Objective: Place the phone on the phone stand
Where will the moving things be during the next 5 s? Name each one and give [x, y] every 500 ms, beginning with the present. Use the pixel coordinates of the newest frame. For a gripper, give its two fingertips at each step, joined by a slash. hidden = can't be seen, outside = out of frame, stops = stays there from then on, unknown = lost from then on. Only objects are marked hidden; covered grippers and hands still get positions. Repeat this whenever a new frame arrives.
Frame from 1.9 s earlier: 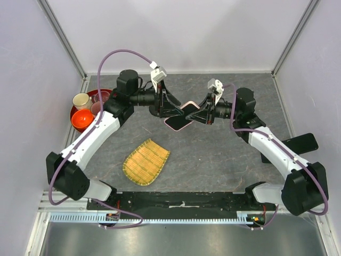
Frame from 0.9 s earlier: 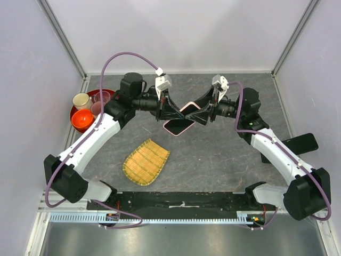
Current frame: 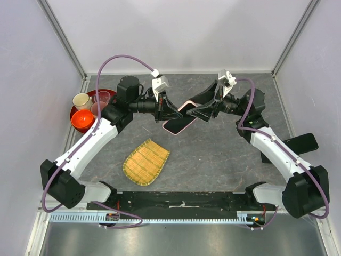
phone in pink case: [181, 117] [180, 114] [181, 114] [180, 114] [187, 106] [192, 107] [193, 106] [192, 106] [192, 106] [193, 107] [194, 115]
black round-based phone stand: [159, 103] [159, 103] [159, 103] [159, 103] [159, 103] [159, 103] [159, 103] [159, 103] [159, 103] [162, 105] [182, 125]
robot's left gripper: [183, 115]/[183, 115] [181, 111]/[181, 111] [181, 111]/[181, 111] [181, 111]/[181, 111] [161, 91]/[168, 95] [144, 93]/[153, 95] [146, 93]/[152, 95] [146, 90]/[149, 91] [149, 91]/[152, 92] [152, 92]/[152, 92] [176, 112]/[176, 112]
robot's right gripper: [187, 111]/[189, 99] [186, 108]/[186, 102] [187, 110]/[186, 104] [184, 108]/[184, 107] [190, 100]/[191, 99] [195, 101]/[196, 100] [195, 100]/[197, 99] [195, 100]/[196, 99] [195, 100]/[196, 99] [195, 102]/[196, 101] [196, 109]/[197, 108]

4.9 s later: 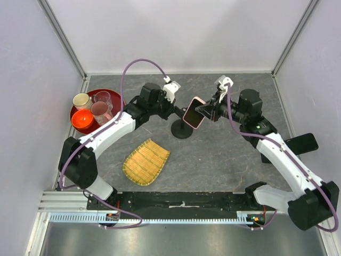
phone in pink case: [195, 113] [189, 131] [180, 137] [176, 136] [177, 133] [181, 132] [189, 126] [181, 121] [179, 121] [176, 120] [172, 118]
black round-based phone stand: [182, 124] [189, 136] [190, 141] [190, 142] [190, 142] [190, 139] [189, 132] [182, 125] [181, 126] [178, 126] [172, 125]
robot's left gripper: [174, 110]/[174, 110] [183, 121]/[183, 121] [184, 125]/[184, 125] [184, 126]/[184, 126] [184, 127]/[184, 127] [183, 121]/[183, 121] [182, 116]/[182, 116] [172, 112]/[172, 112] [170, 112]/[170, 112] [167, 112]/[167, 112] [160, 109]/[164, 110]
robot's right gripper: [196, 107]/[197, 106] [188, 127]/[189, 125] [176, 134]/[177, 132] [175, 132]/[175, 130] [177, 130]/[177, 128] [183, 129]/[184, 127] [196, 123]/[197, 121] [185, 116]/[187, 115] [183, 115]/[185, 114] [180, 114]/[182, 113] [178, 112]/[181, 111]

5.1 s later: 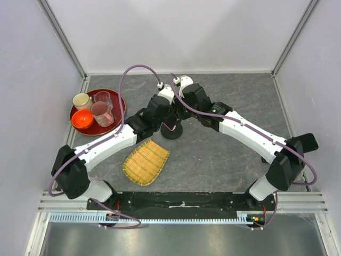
phone in pink case: [171, 117] [198, 106] [202, 107] [204, 107] [206, 107] [205, 107] [205, 107] hidden [219, 104] stops
black round-based phone stand: [171, 125] [200, 116] [202, 116] [202, 116] [202, 116] [202, 116] [202, 116] [203, 116] stops
robot's left gripper: [157, 107]/[162, 108] [142, 96]/[147, 97] [146, 97]/[150, 98] [147, 97]/[152, 98] [150, 97]/[156, 99] [152, 97]/[158, 99] [153, 97]/[158, 99] [152, 97]/[158, 99] [152, 96]/[158, 98] [166, 100]/[171, 104] [206, 130]/[207, 132]
robot's right gripper: [177, 110]/[180, 110] [201, 100]/[203, 100] [207, 109]/[219, 106] [218, 108]/[235, 104] [213, 112]/[232, 108] [202, 104]/[221, 107] [198, 93]/[216, 101] [204, 97]/[218, 104] [217, 95]/[218, 95] [212, 88]/[232, 92] [231, 94]/[246, 98]

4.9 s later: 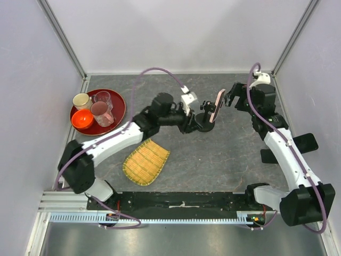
black round-based phone stand: [205, 117] [205, 117] [205, 117] [204, 114] [204, 113] [205, 113] [205, 113] [208, 114] [213, 113] [218, 112] hidden
robot's left gripper: [200, 124]/[202, 127] [213, 127]/[213, 127] [215, 121]/[215, 121] [214, 119]/[214, 119] [210, 121]/[210, 121] [206, 126]/[206, 126] [196, 125]/[196, 126] [181, 126]/[182, 126] [187, 131]/[188, 132] [185, 129]/[186, 129] [180, 127]/[182, 128]
robot's right gripper: [225, 96]/[243, 99] [230, 94]/[241, 97] [224, 99]/[233, 96] [221, 100]/[229, 96] [213, 96]/[223, 91] [211, 95]/[221, 91] [209, 97]/[219, 93] [214, 98]/[227, 97] [220, 97]/[236, 99] [222, 97]/[238, 101] [240, 104]/[255, 110]

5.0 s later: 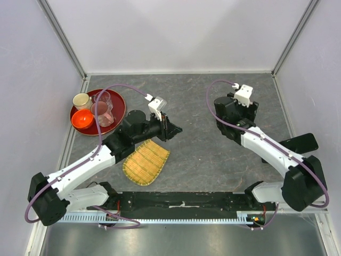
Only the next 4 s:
phone in pink case: hidden hidden [279, 117] [284, 119] [283, 119] [281, 118] [279, 117] [269, 121] [268, 121]
black round-based phone stand: hidden [240, 126] [260, 128] [266, 130] [265, 129] stops
robot's left gripper: [180, 128]/[181, 128] [179, 130]/[180, 131] [180, 131]/[181, 132] [181, 132]/[182, 132] [181, 133]/[182, 133] [181, 133]/[182, 134] [181, 134]/[183, 134] [179, 135]/[181, 136] [174, 133]/[177, 135]
robot's right gripper: [241, 105]/[257, 111] [255, 107]/[272, 115] [276, 108]/[289, 119] [285, 111]/[295, 124] [286, 112]/[293, 127] [286, 109]/[292, 124] [284, 106]/[292, 122] [276, 106]/[288, 121] [277, 98]/[295, 112]

